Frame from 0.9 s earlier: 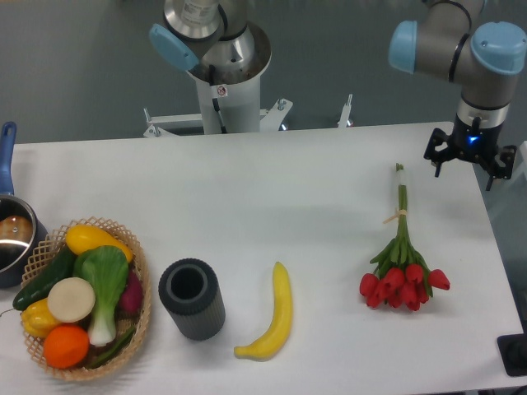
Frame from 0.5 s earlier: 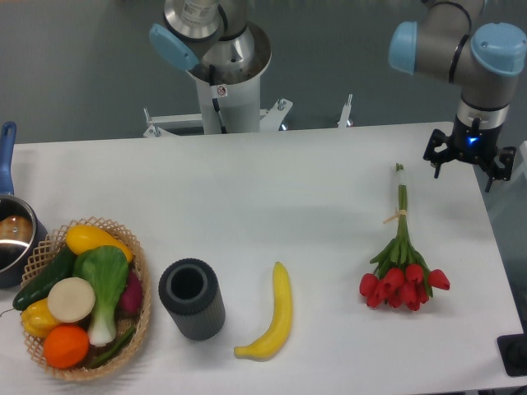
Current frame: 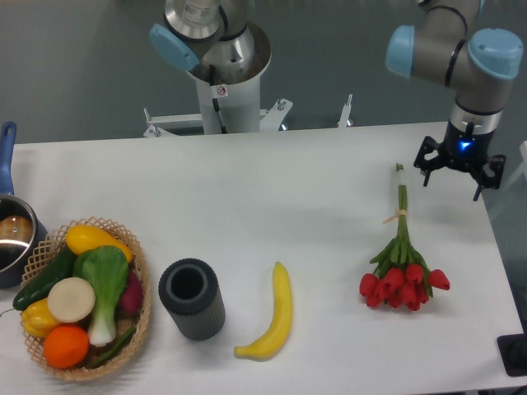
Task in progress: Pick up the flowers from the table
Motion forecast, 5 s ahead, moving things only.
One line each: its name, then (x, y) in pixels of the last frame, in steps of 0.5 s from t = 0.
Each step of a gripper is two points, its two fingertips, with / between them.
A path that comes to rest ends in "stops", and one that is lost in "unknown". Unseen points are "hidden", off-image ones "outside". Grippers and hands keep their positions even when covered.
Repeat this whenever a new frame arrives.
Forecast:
bouquet of red tulips: (403, 257) (403, 257) (403, 257) (403, 257) (403, 257) (403, 257) (403, 257) (400, 259) (399, 262) (408, 256) (424, 249)
gripper: (473, 197)/(427, 184) (460, 205)/(415, 194) (442, 217)/(399, 206) (433, 224)/(392, 213) (422, 229)/(385, 219) (416, 228)/(390, 222) (412, 229)/(393, 224) (409, 229)/(395, 226) (407, 231)/(396, 228) (413, 225)/(404, 223) (430, 212)/(419, 211)

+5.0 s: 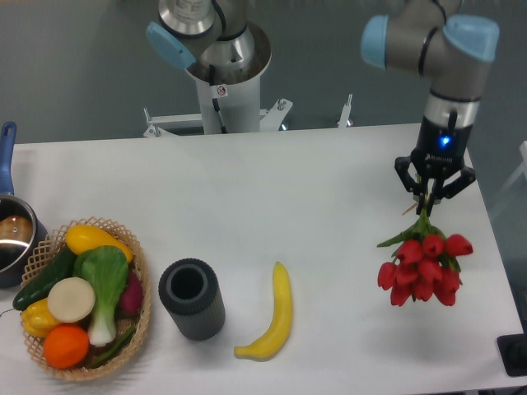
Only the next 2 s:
bouquet of red tulips: (424, 249) (394, 200) (363, 151) (344, 134) (327, 128)
gripper: (430, 212)/(419, 211) (409, 195)/(396, 192) (364, 166)/(350, 160) (336, 172)/(322, 165) (324, 170)/(311, 162)

